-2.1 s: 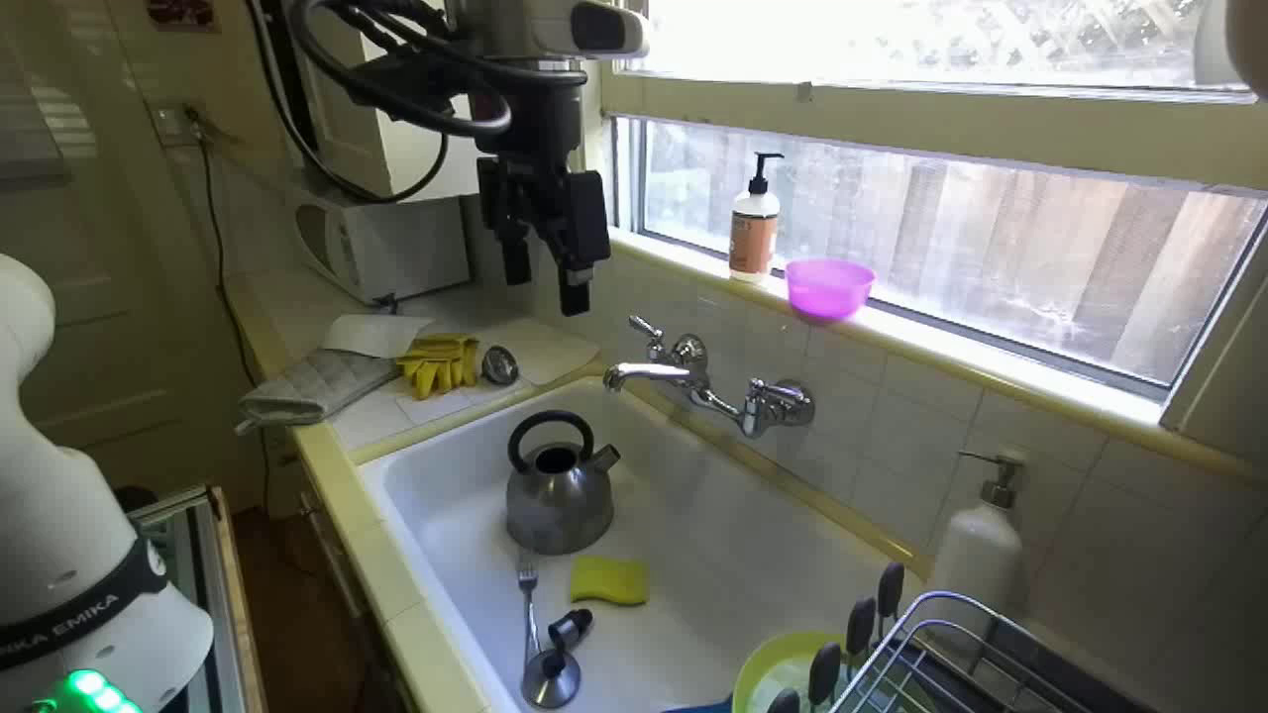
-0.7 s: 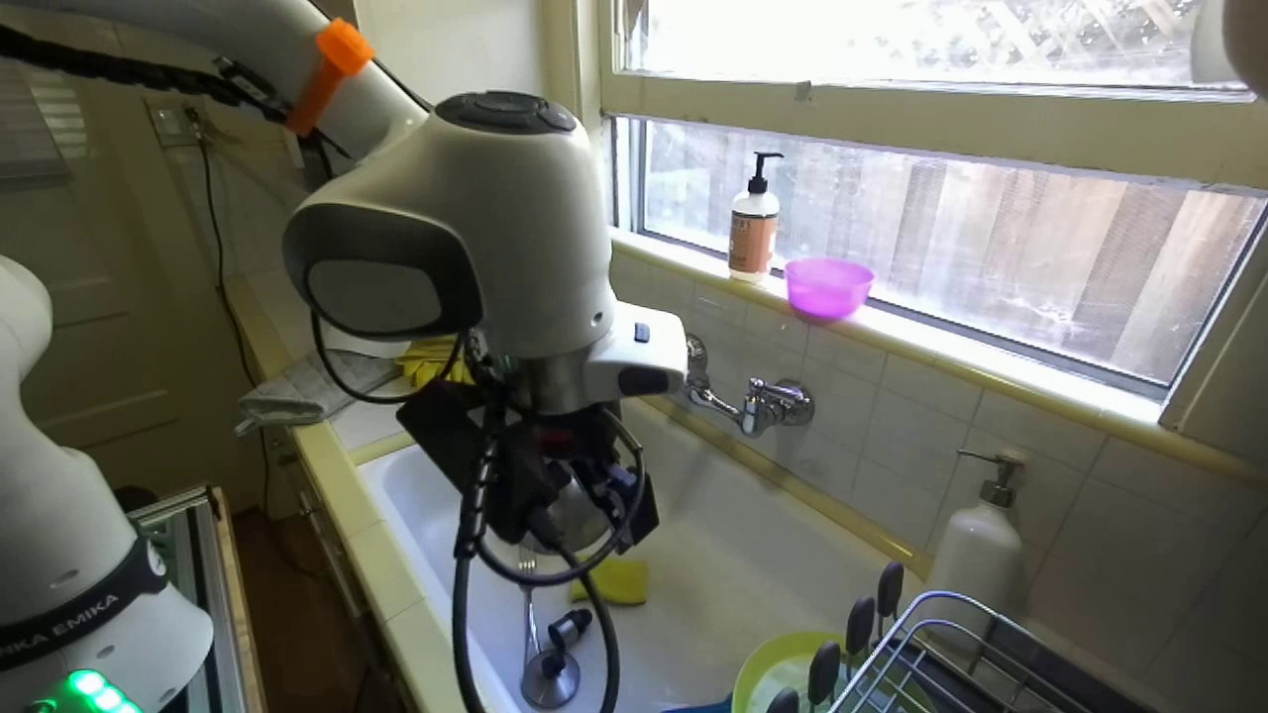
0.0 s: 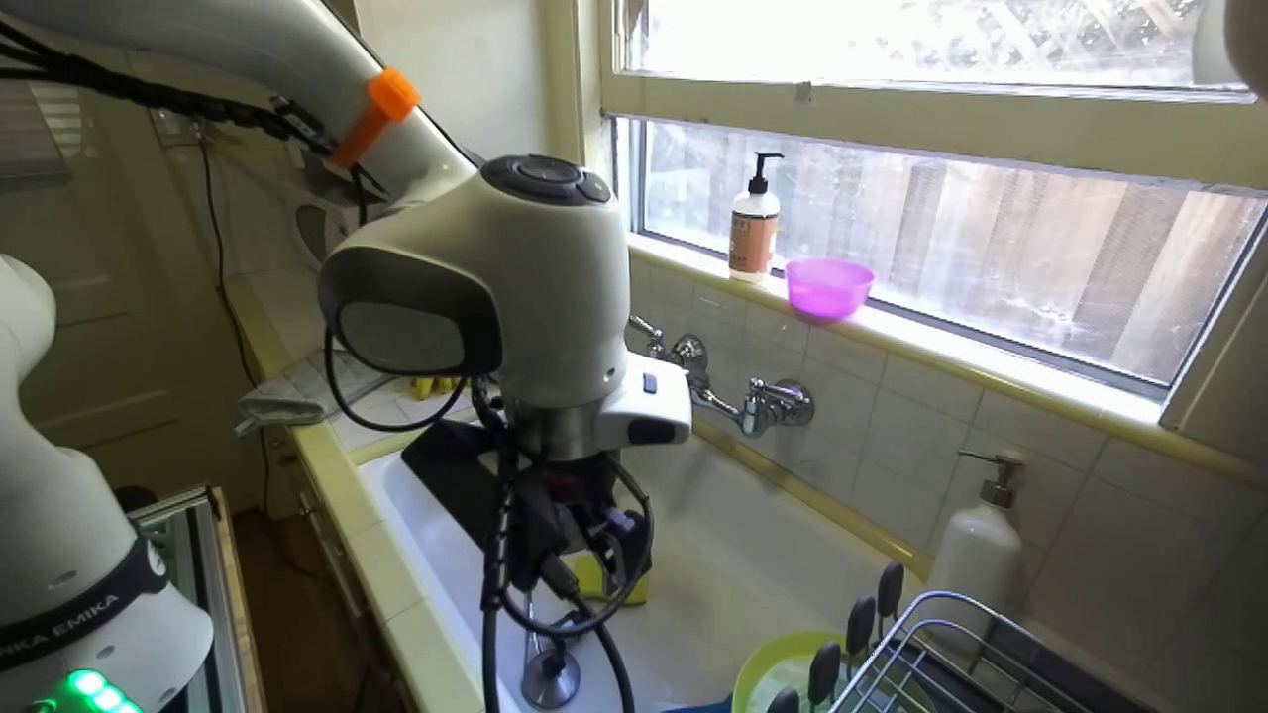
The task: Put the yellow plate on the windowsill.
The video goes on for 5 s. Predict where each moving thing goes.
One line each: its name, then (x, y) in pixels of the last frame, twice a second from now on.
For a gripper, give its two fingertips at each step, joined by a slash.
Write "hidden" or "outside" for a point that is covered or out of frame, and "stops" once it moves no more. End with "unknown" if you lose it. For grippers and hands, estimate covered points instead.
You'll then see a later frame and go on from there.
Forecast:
yellow plate: (808, 707) (808, 707) (808, 707) (808, 707) (808, 707) (804, 703) (797, 696) (790, 689) (777, 660) (767, 634) (759, 628)
gripper: (611, 582)/(550, 525) (650, 687)/(582, 625) outside/(660, 672) (764, 710)/(695, 657) (764, 683)/(705, 641) (746, 676)/(725, 661) (744, 656)/(741, 654) (737, 637)/(735, 635) (716, 590)/(714, 588) (705, 571)/(703, 569) (691, 565)/(689, 564)

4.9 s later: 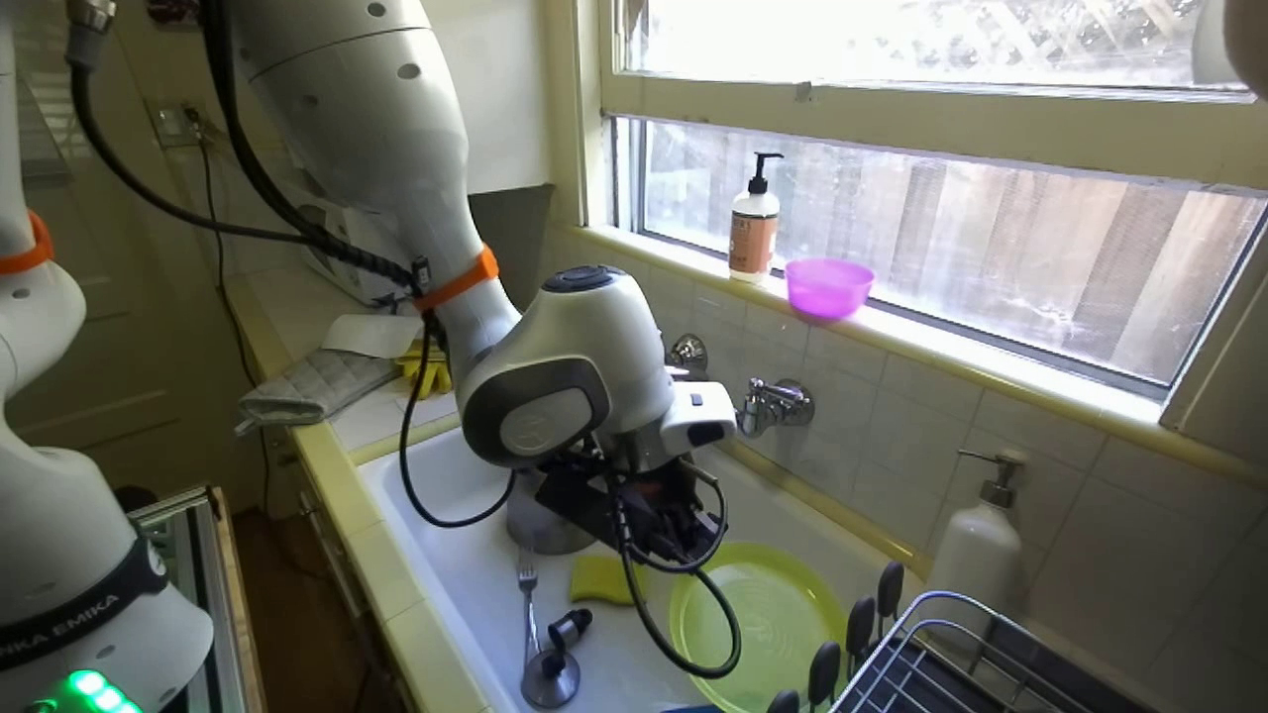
yellow plate: (759, 630) (761, 622) (762, 603) (738, 597) (758, 570) (805, 530) (846, 494) (868, 467) (882, 430) (875, 399) (866, 375)
gripper: (693, 566)/(691, 565) (691, 560)/(688, 559) (691, 549)/(689, 548) (660, 545)/(657, 544) (658, 546)/(656, 546) (684, 522)/(681, 523) (749, 481)/(746, 483) (756, 469)/(753, 471) (777, 432)/(774, 433) (763, 404)/(760, 406) (762, 381)/(759, 383)

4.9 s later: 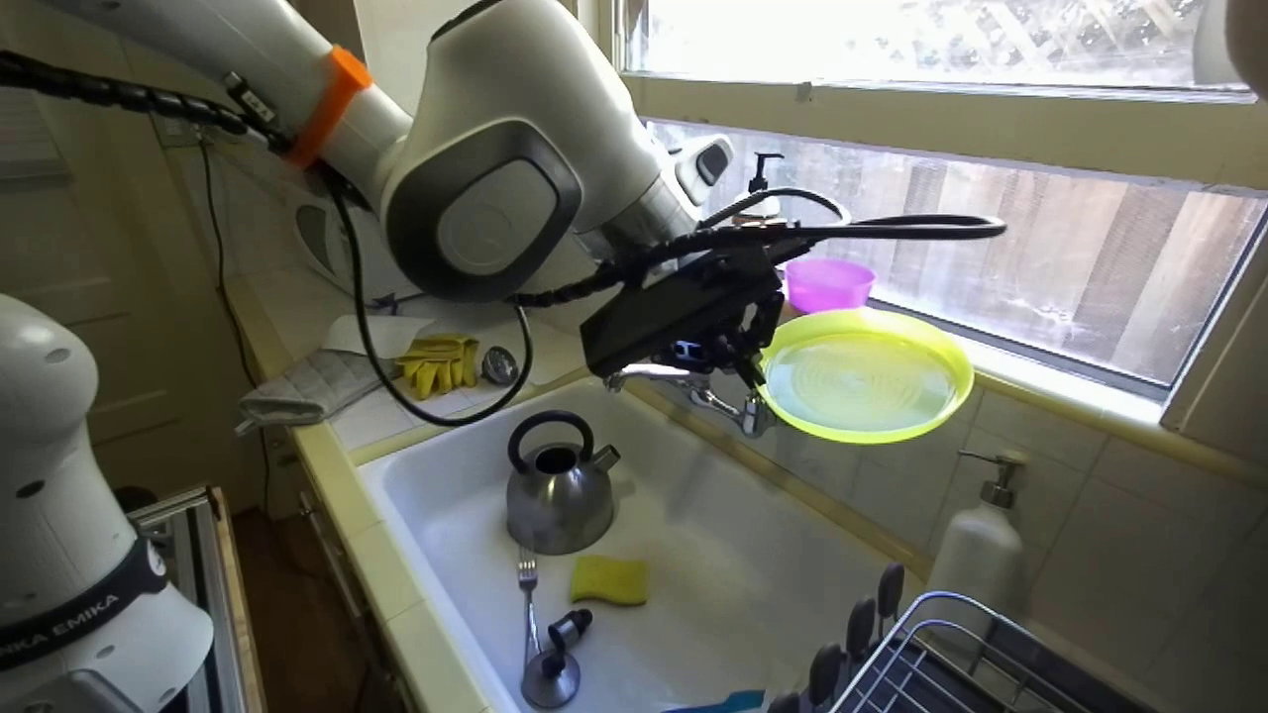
yellow plate: (864, 374) (877, 378) (895, 372) (931, 358) (947, 349) (947, 348) (945, 345) (944, 342) (947, 343) stops
gripper: (757, 379)/(754, 381) (762, 379)/(759, 380) (790, 372)/(787, 373) (817, 360)/(813, 361) (835, 361)/(832, 363) (848, 359)/(845, 360) (855, 361)/(853, 362) (857, 357)/(855, 359) (861, 358)/(858, 360) (866, 359)/(863, 360) (877, 359)/(875, 361)

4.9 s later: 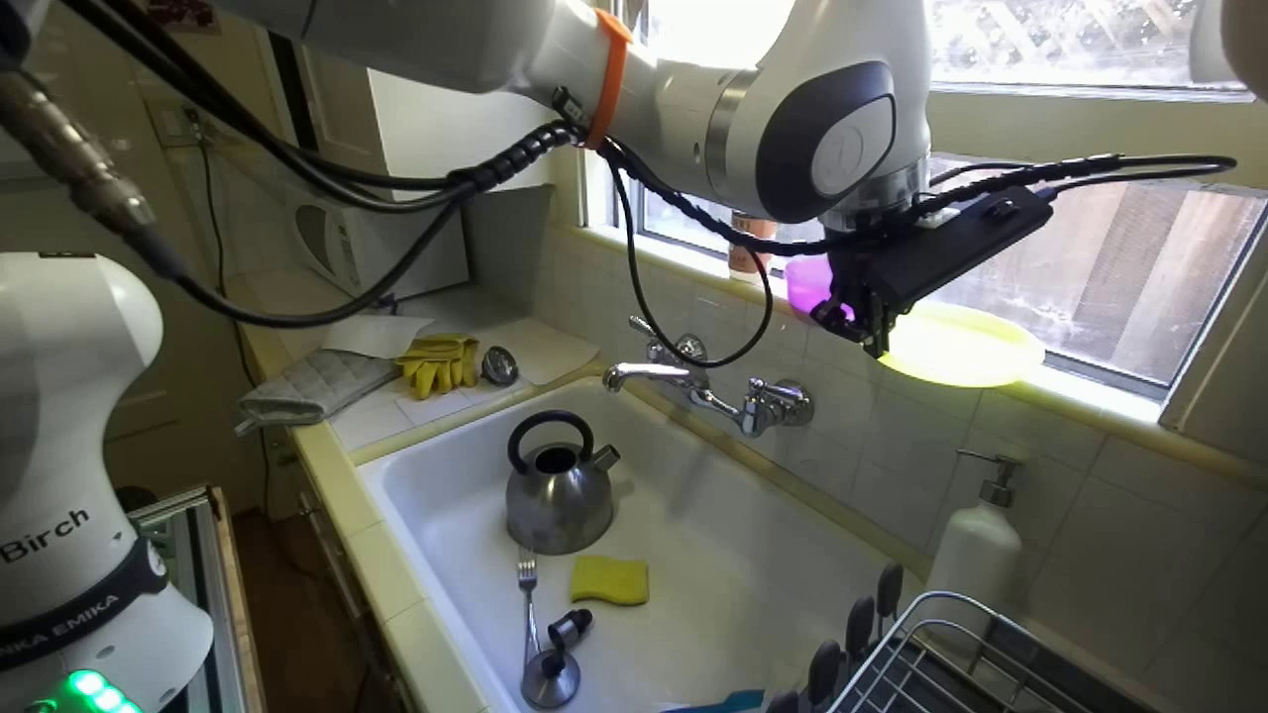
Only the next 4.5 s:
gripper: (876, 359)/(874, 360) (888, 359)/(886, 361) (898, 354)/(895, 356) (920, 335)/(883, 360) (940, 309)/(875, 351) (925, 309)/(847, 338) (901, 327)/(808, 343) (879, 366)/(781, 362) (848, 388)/(758, 368) (838, 390)/(752, 365)

